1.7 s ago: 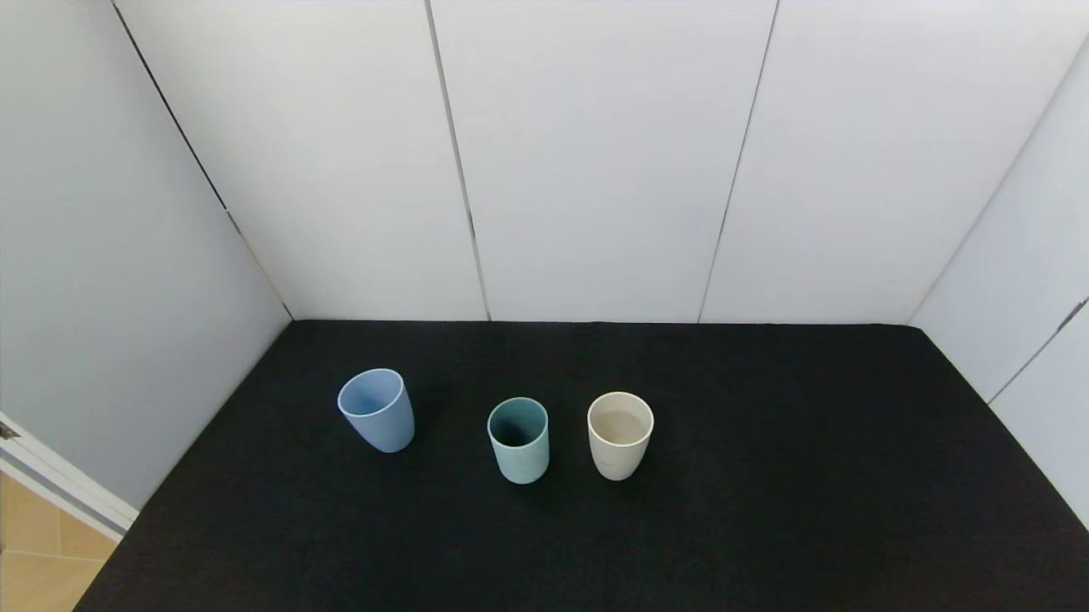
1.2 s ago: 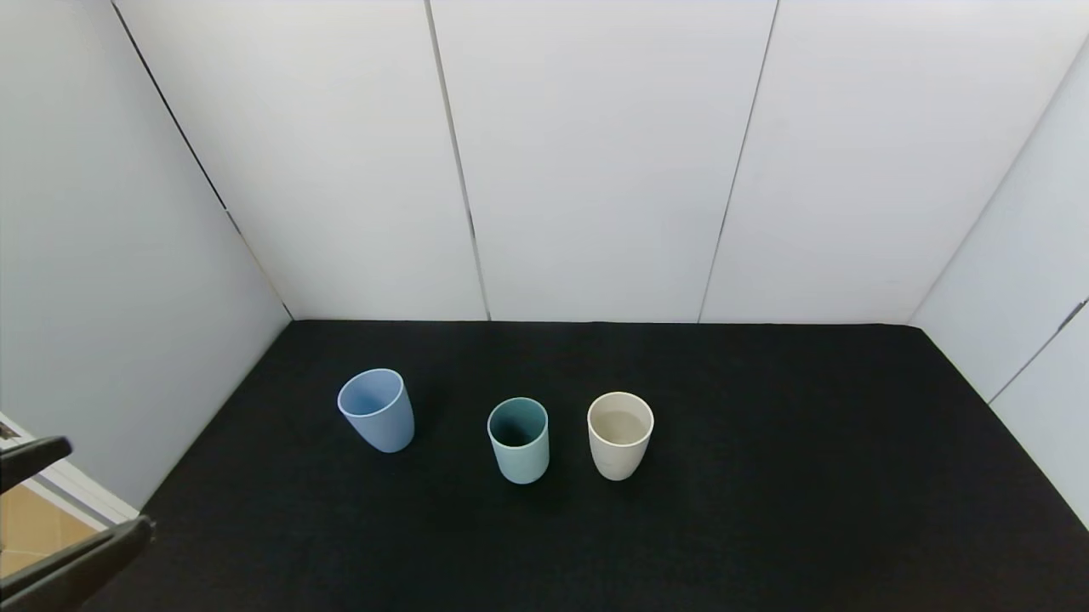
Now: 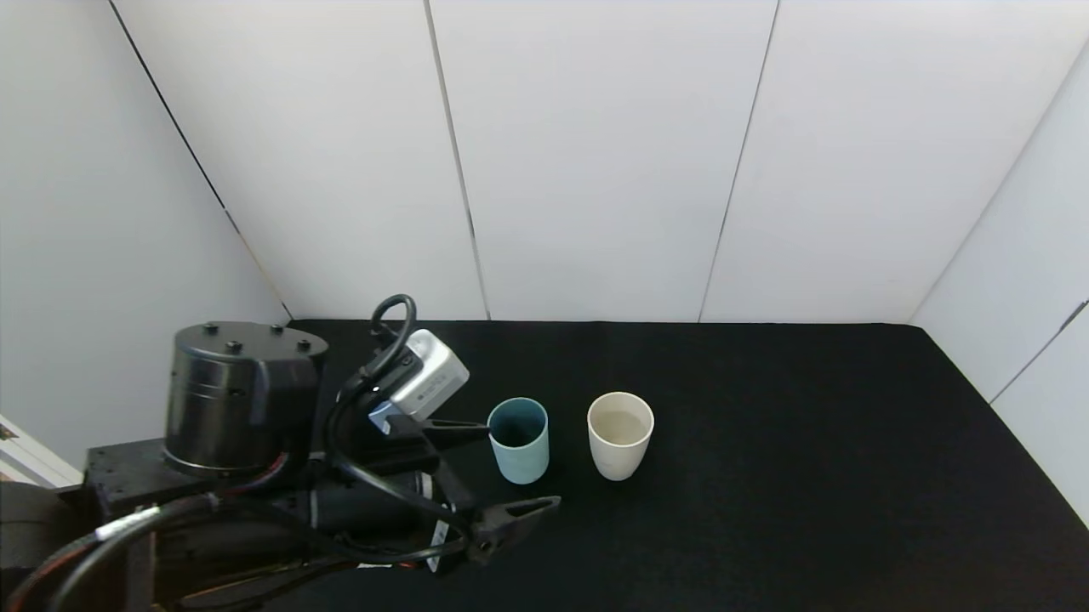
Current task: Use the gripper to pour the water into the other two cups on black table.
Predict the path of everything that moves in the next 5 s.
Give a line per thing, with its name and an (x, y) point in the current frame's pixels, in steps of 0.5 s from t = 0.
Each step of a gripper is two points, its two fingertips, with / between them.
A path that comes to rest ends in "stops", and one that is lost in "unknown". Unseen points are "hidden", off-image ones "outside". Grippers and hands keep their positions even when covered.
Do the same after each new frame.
cream cup: (619, 435) (619, 435) (619, 435) (621, 435) (623, 435) (623, 435) (624, 435) (626, 435) (628, 434) (626, 423) (601, 391)
robot's left gripper: (484, 434)/(551, 498) (539, 461)/(604, 522) (561, 459)/(625, 512) (579, 446)/(642, 493) (586, 437)/(648, 480) (585, 431)/(646, 471) (588, 422)/(650, 460) (598, 425)/(643, 453) (599, 426)/(643, 453) (599, 413)/(644, 439) (586, 387)/(633, 412)

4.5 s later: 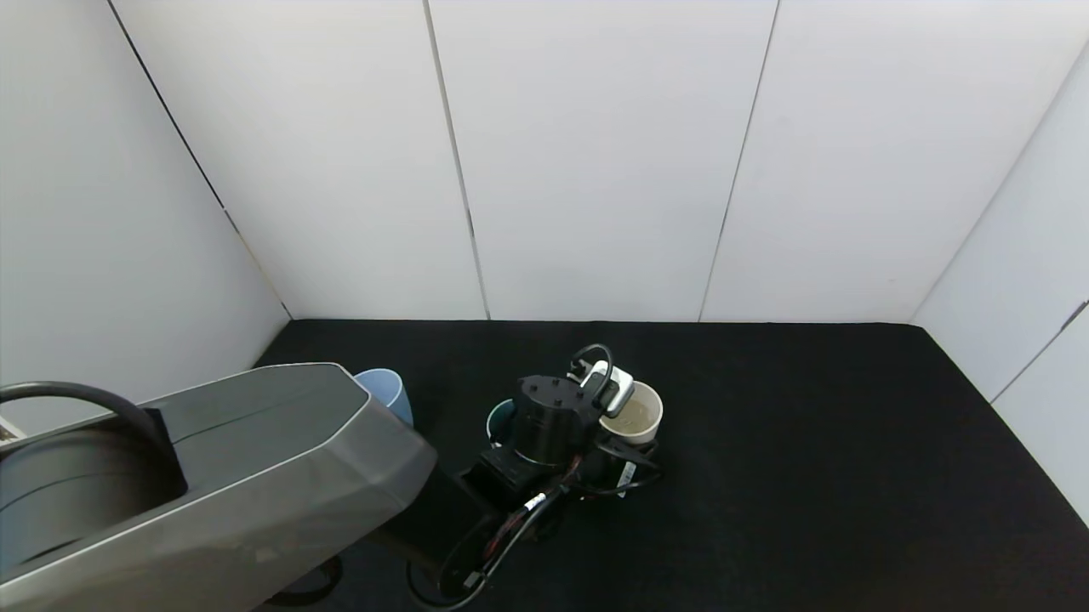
cream cup: (628, 425) (602, 393) (577, 360) (487, 327) (390, 304) (310, 314) (259, 325) (258, 330) (259, 334) (270, 343) (299, 347)
robot's left gripper: (600, 414)/(644, 440) (587, 390)/(634, 415) (546, 352)/(595, 375) (458, 319)/(508, 336) (362, 300)/(413, 313) (282, 310)/(335, 324) (228, 319)/(282, 340) (231, 319)/(281, 350) (232, 321)/(276, 358) (244, 328)/(283, 369) (271, 328)/(303, 372)

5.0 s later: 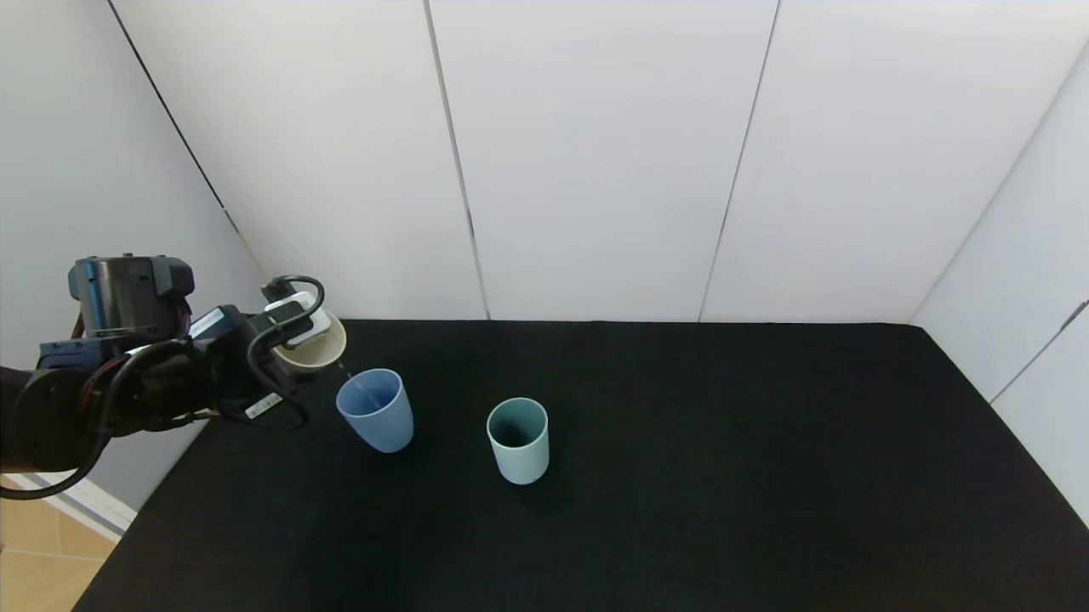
cream cup: (299, 347) (299, 348) (297, 346) (294, 344) (292, 348) (293, 354) (338, 345) (398, 349) (447, 365) (451, 370) (454, 374)
robot's left gripper: (271, 328)/(303, 372) (269, 327)/(299, 373) (267, 325)/(294, 372) (265, 320)/(293, 368) (262, 333)/(296, 377) (259, 339)/(298, 381) (310, 325)/(348, 376) (369, 320)/(402, 375) (419, 341)/(445, 394) (424, 353)/(442, 407) (431, 349)/(446, 404)

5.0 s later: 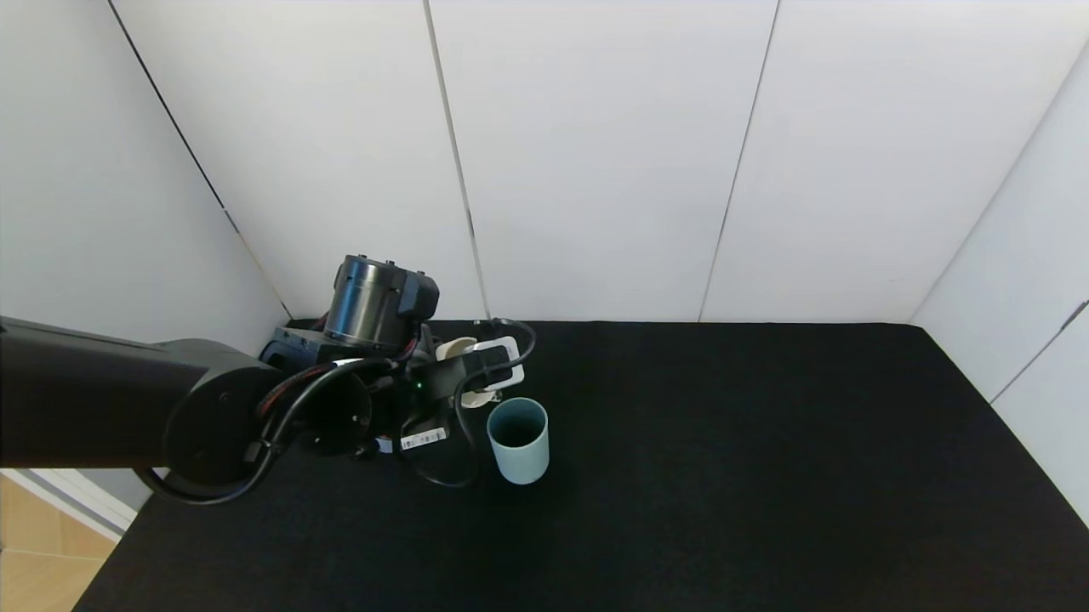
cream cup: (454, 374) (461, 370) (466, 366) (465, 362) (465, 360) (465, 359) (481, 346) (543, 318) (637, 315) hidden hidden
robot's left gripper: (431, 349)/(446, 404) (438, 343)/(449, 399) (441, 336)/(450, 393) (440, 330)/(447, 387) (441, 331)/(450, 387) (434, 335)/(454, 390) (446, 324)/(479, 374) (504, 292)/(548, 339) (596, 297)/(646, 331) (638, 335)/(689, 357) (644, 347)/(692, 361)

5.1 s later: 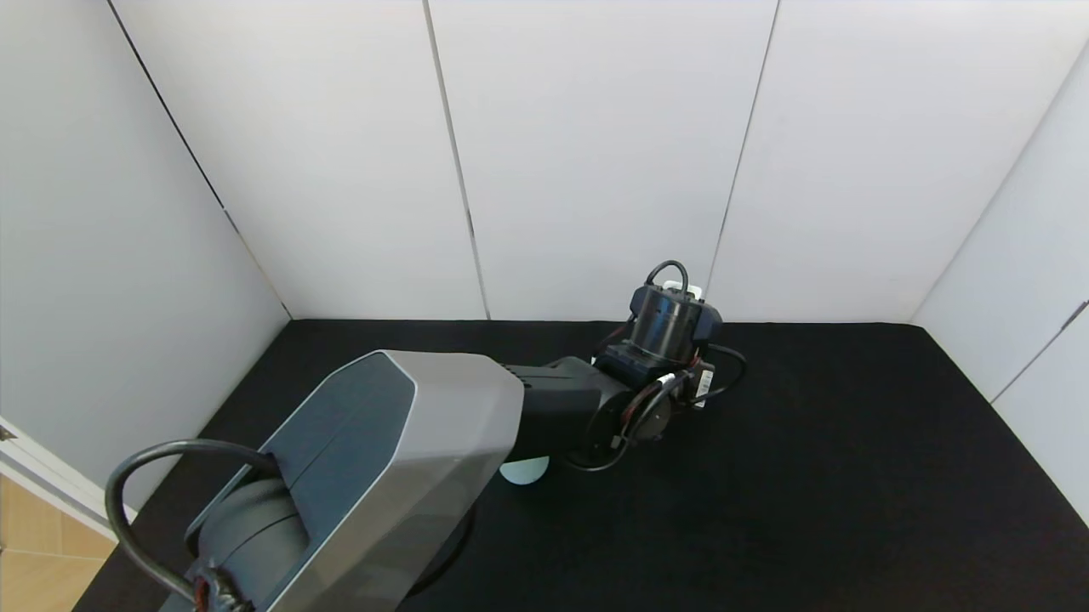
robot's left gripper: (644, 352)/(691, 366) (643, 368)/(688, 382) (641, 376)/(685, 391) (640, 379)/(685, 393) (634, 378)/(691, 397) (632, 376)/(694, 396) (628, 354)/(696, 374) (607, 323)/(685, 345) (545, 312)/(637, 335) (445, 331)/(551, 357) (315, 322)/(427, 333)

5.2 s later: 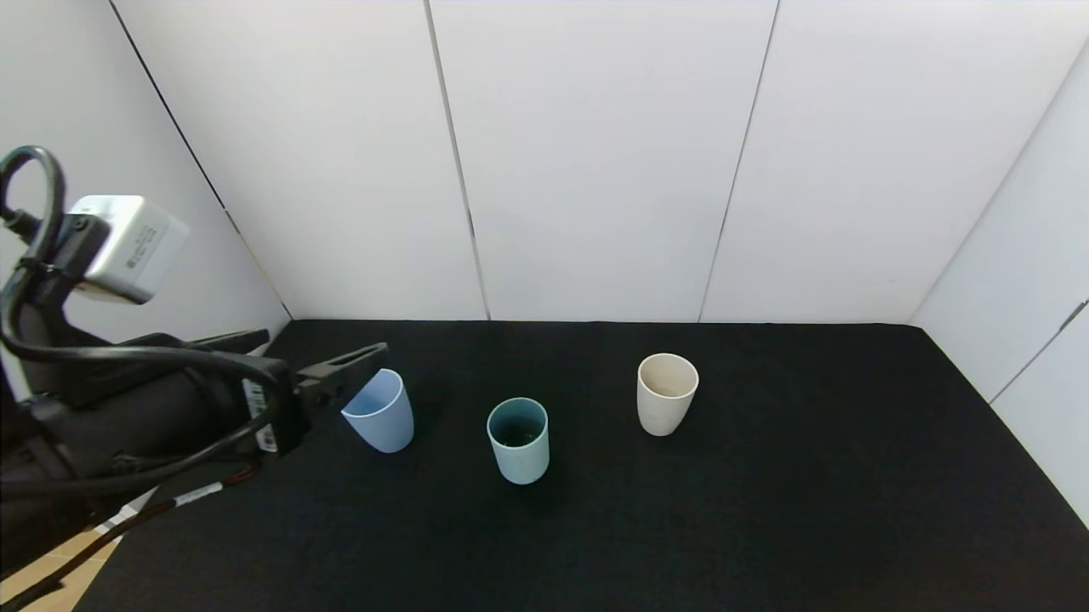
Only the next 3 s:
robot's left gripper: (261, 338)/(373, 350) (117, 407)/(232, 425) outside/(104, 607) outside outside outside outside

